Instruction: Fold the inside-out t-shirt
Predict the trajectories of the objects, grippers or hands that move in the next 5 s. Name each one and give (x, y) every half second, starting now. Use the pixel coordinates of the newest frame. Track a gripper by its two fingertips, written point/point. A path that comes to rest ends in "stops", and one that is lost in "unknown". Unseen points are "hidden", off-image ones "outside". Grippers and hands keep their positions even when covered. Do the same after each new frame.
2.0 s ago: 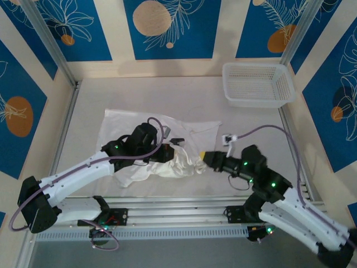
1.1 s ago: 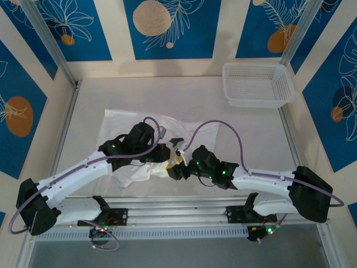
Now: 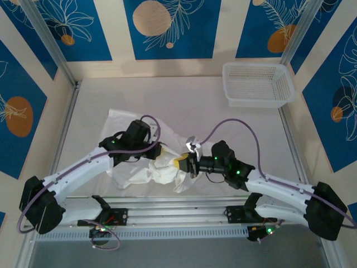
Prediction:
robot's left gripper: (158, 149)/(159, 149) (150, 151)/(154, 153) (162, 161)/(170, 163) (171, 157)/(171, 157) (169, 147)/(169, 147) (169, 147)/(170, 147) (168, 147)/(168, 147) (168, 147)/(168, 147) (166, 146)/(166, 146) (158, 156)/(165, 160) (163, 153)/(171, 157)
robot's right gripper: (174, 161)/(175, 160) (182, 157)/(182, 157) (181, 158)/(182, 157) (181, 158)/(181, 157) (188, 159)/(192, 156) (173, 163)/(177, 156) (166, 165)/(172, 153) (164, 166)/(169, 155) (170, 157)/(171, 156) (180, 143)/(180, 143) (179, 148)/(179, 148)

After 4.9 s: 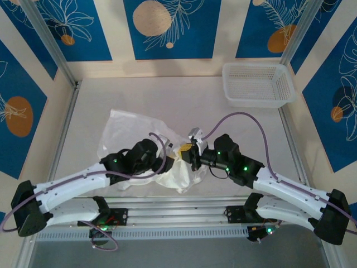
robot's left gripper: (160, 152)/(171, 158) (173, 150)/(173, 150) (174, 152)/(174, 152) (174, 152)/(174, 152) (169, 150)/(169, 150) (159, 151)/(165, 152) (177, 149)/(187, 155) (179, 144)/(187, 148) (182, 149)/(189, 153) (174, 144)/(174, 144) (171, 144)/(171, 144)
robot's right gripper: (179, 149)/(179, 149) (192, 143)/(194, 142) (192, 151)/(200, 149) (188, 151)/(193, 152) (195, 148)/(195, 148) (199, 143)/(199, 143) (190, 146)/(190, 146) (191, 147)/(191, 147) (192, 147)/(192, 147) (196, 147)/(196, 147) (200, 153)/(203, 153)

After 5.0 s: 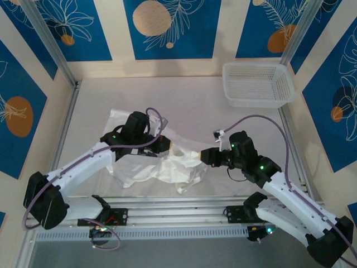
robot's left gripper: (171, 144)/(171, 144) (162, 149)/(162, 149) (146, 150)/(154, 152) (128, 158)/(138, 158) (127, 160)/(137, 160) (127, 161)/(138, 161) (150, 179)/(154, 175) (158, 174)/(162, 168) (162, 169)/(165, 164) (162, 169)/(167, 163) (164, 165)/(167, 161)
robot's right gripper: (199, 153)/(203, 153) (188, 159)/(196, 154) (182, 174)/(184, 162) (168, 173)/(165, 163) (167, 173)/(163, 163) (164, 167)/(164, 167) (168, 164)/(168, 154) (168, 159)/(171, 147) (173, 161)/(177, 148) stops

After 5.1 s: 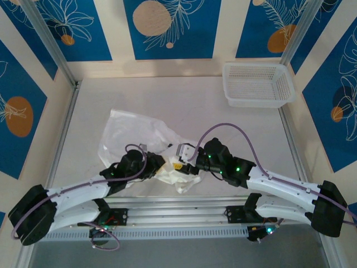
white t-shirt: (152, 151) (152, 151) (152, 151) (152, 151) (152, 151) (152, 151) (159, 149) (161, 149) (162, 148) (197, 132) (198, 138)
robot's left gripper: (163, 164)/(166, 161) (159, 162)/(163, 158) (160, 154)/(160, 154) (160, 147)/(160, 147) (160, 148)/(160, 148) (160, 148)/(160, 148) (126, 146)/(135, 141) (128, 172)/(138, 168) (139, 169)/(142, 167) (112, 123)/(112, 123) (125, 120)/(126, 120)
robot's right gripper: (174, 163)/(178, 150) (175, 165)/(179, 152) (167, 173)/(172, 160) (163, 165)/(172, 151) (157, 155)/(168, 144) (166, 146)/(166, 146) (201, 125)/(201, 125) (209, 124)/(209, 124) (207, 127)/(208, 127) (282, 100)/(282, 100) (272, 95)/(272, 96)

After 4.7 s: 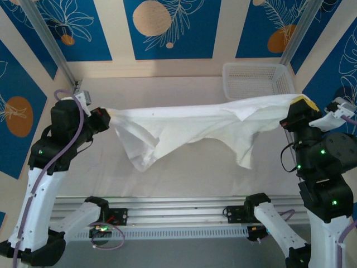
white t-shirt: (198, 127) (199, 145) (199, 156) (199, 156) (199, 156) (200, 156) (200, 156) (200, 156) (200, 152) (203, 135) (201, 147)
robot's left gripper: (107, 113)/(107, 113) (123, 132)/(128, 130) (140, 138)/(148, 138) (131, 142)/(137, 143) (122, 140)/(123, 140) (139, 140)/(146, 143) (121, 140)/(126, 141) (134, 141)/(141, 141) (137, 142)/(138, 142) (108, 101)/(108, 101) (115, 140)/(115, 140)
robot's right gripper: (302, 96)/(302, 96) (251, 118)/(251, 118) (249, 119)/(249, 119) (252, 119)/(252, 119) (259, 118)/(260, 119) (255, 118)/(256, 119) (263, 120)/(263, 120) (260, 119)/(260, 120) (257, 119)/(258, 119) (284, 91)/(285, 91) (281, 120)/(281, 120)

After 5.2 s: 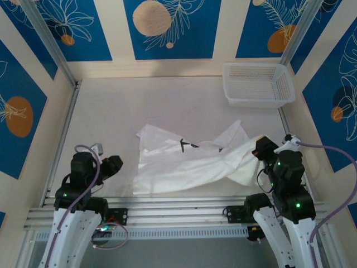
white t-shirt: (195, 161) (193, 163) (193, 163) (193, 163) (193, 163) (195, 153) (199, 137) (203, 122) (198, 144) (172, 145) (172, 145)
robot's left gripper: (117, 161)/(121, 159) (132, 171)/(137, 170) (133, 180)/(141, 179) (136, 180)/(140, 179) (135, 183)/(139, 182) (137, 180)/(137, 180) (91, 68)/(91, 68) (33, 86)/(33, 86) (89, 49)/(89, 49) (103, 70)/(115, 68) (123, 95)/(128, 93)
robot's right gripper: (263, 136)/(263, 136) (247, 140)/(247, 140) (245, 140)/(245, 140) (244, 140)/(244, 140) (243, 139)/(244, 139) (243, 136)/(243, 136) (300, 47)/(301, 47) outside (282, 11)/(282, 11) (210, 49)/(223, 51) (212, 73)/(221, 73)

